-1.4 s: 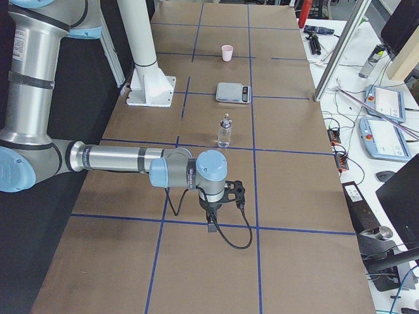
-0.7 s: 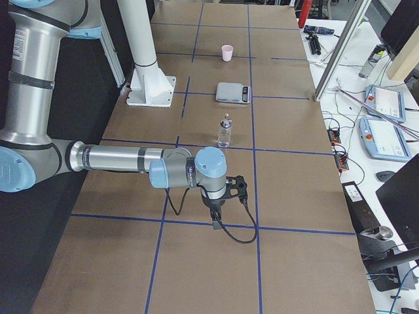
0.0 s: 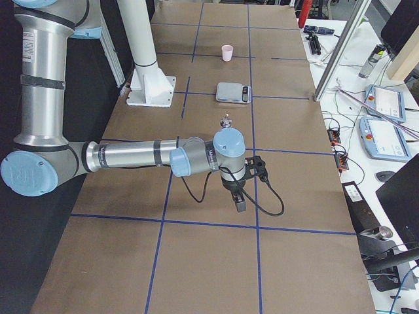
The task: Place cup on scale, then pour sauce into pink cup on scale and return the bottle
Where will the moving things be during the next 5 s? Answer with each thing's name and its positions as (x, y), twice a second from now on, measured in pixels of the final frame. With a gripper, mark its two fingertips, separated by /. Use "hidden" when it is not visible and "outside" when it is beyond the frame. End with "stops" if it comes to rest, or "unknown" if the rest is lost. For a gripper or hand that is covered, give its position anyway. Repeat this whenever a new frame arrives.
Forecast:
pink cup: (227, 53) (227, 53) (227, 53) (227, 53) (227, 53) (227, 53) (227, 53) (226, 52) (226, 54) (228, 64) (230, 73)
left gripper: (242, 211)/(240, 207) (246, 208)/(244, 204) (250, 205)/(249, 201) (254, 202)/(253, 198) (253, 203)/(252, 200) (252, 205)/(251, 201) stops
right gripper: outside outside outside (247, 14)/(252, 9) (241, 25)/(244, 21) (234, 36)/(236, 33) (227, 48)/(227, 45) (226, 46)/(226, 44) (226, 48)/(227, 46) (228, 57)/(229, 55) (230, 67)/(231, 64)

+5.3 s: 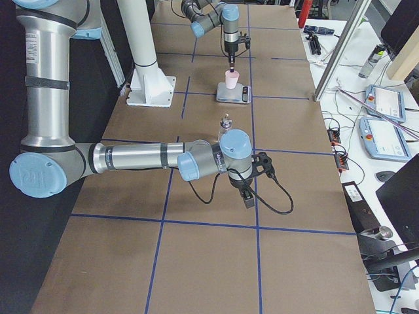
left gripper: (250, 208)/(249, 204) (250, 208)/(248, 204) (249, 209)/(248, 205) (243, 189)/(242, 185) (236, 164)/(235, 160) (229, 140)/(229, 136) (217, 118)/(221, 116) (207, 119)/(214, 118) (199, 121)/(207, 120) (202, 128)/(208, 123) (206, 136)/(209, 125)
right gripper: (232, 73)/(232, 70) (231, 75)/(232, 72) (231, 77)/(231, 74) (234, 59)/(237, 55) (239, 38)/(244, 31) (244, 18)/(250, 9) outside outside outside outside outside

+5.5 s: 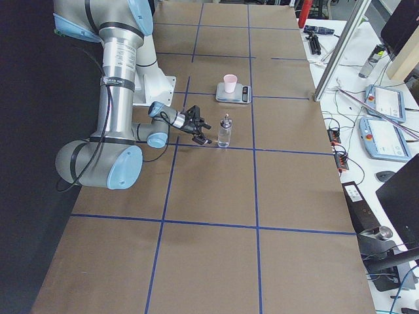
clear glass sauce bottle: (225, 132) (225, 132) (225, 132) (225, 132) (225, 132) (225, 132) (225, 132) (226, 133) (227, 127) (229, 121) (232, 115)
left gripper: (209, 143)/(210, 128) (212, 143)/(214, 128) (216, 144)/(217, 129) (219, 143)/(221, 128) (222, 140)/(223, 125) (224, 139)/(225, 124) (226, 138)/(227, 126) (228, 138)/(229, 127) (230, 132)/(230, 122) (232, 126)/(232, 116) (235, 118)/(234, 110)

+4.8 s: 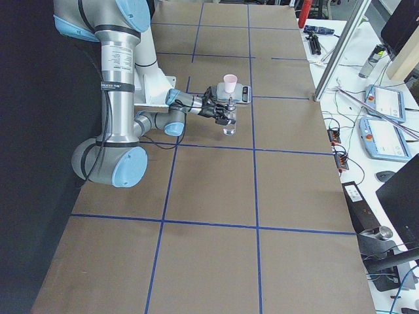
clear glass sauce bottle: (230, 118) (234, 111) (237, 108) (239, 107) (240, 96) (238, 91) (236, 87) (235, 84) (238, 86) (240, 87) (241, 89)
left gripper: (233, 122)/(232, 113) (237, 113)/(235, 105) (240, 110)/(238, 103) (243, 108)/(240, 101) (244, 95)/(238, 91) (242, 89)/(235, 88) (240, 84)/(233, 86) (239, 80)/(231, 84) (242, 81)/(233, 86) (244, 82)/(235, 87) (245, 82)/(236, 89)

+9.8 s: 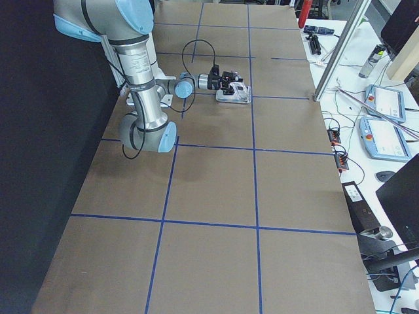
clear glass sauce bottle: (239, 89) (233, 87) (230, 85) (228, 83) (227, 83) (227, 97) (227, 110) (227, 121) (226, 127) (226, 130) (226, 131)
left gripper: (242, 80)/(233, 90) (237, 82)/(228, 87) (235, 82)/(227, 83) (233, 83)/(227, 79) (231, 86)/(227, 79) (231, 101)/(228, 92) (231, 115)/(229, 105) (230, 126)/(230, 115) (229, 132)/(229, 121) (229, 136)/(228, 125) (229, 137)/(228, 126)

